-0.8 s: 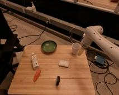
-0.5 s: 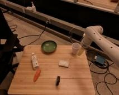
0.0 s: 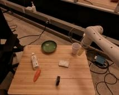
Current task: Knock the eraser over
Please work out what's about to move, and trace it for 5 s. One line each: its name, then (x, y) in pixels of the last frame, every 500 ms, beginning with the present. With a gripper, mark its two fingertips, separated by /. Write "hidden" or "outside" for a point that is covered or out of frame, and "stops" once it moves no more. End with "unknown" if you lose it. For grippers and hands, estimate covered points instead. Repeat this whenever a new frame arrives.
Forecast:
black eraser: (58, 81) (58, 81) (58, 81) (58, 81) (58, 81) (58, 81) (58, 81) (58, 81) (56, 81) (54, 81) (52, 81)
robot's right gripper: (79, 55)/(83, 46) (79, 55)/(83, 46) (80, 54)/(82, 48) (81, 51)/(81, 50) (81, 55)/(81, 55) (78, 66)/(78, 66) (77, 71)/(77, 70) (76, 70)/(76, 70) (71, 75)/(70, 74) (63, 81)/(63, 81) (53, 80)/(53, 79)

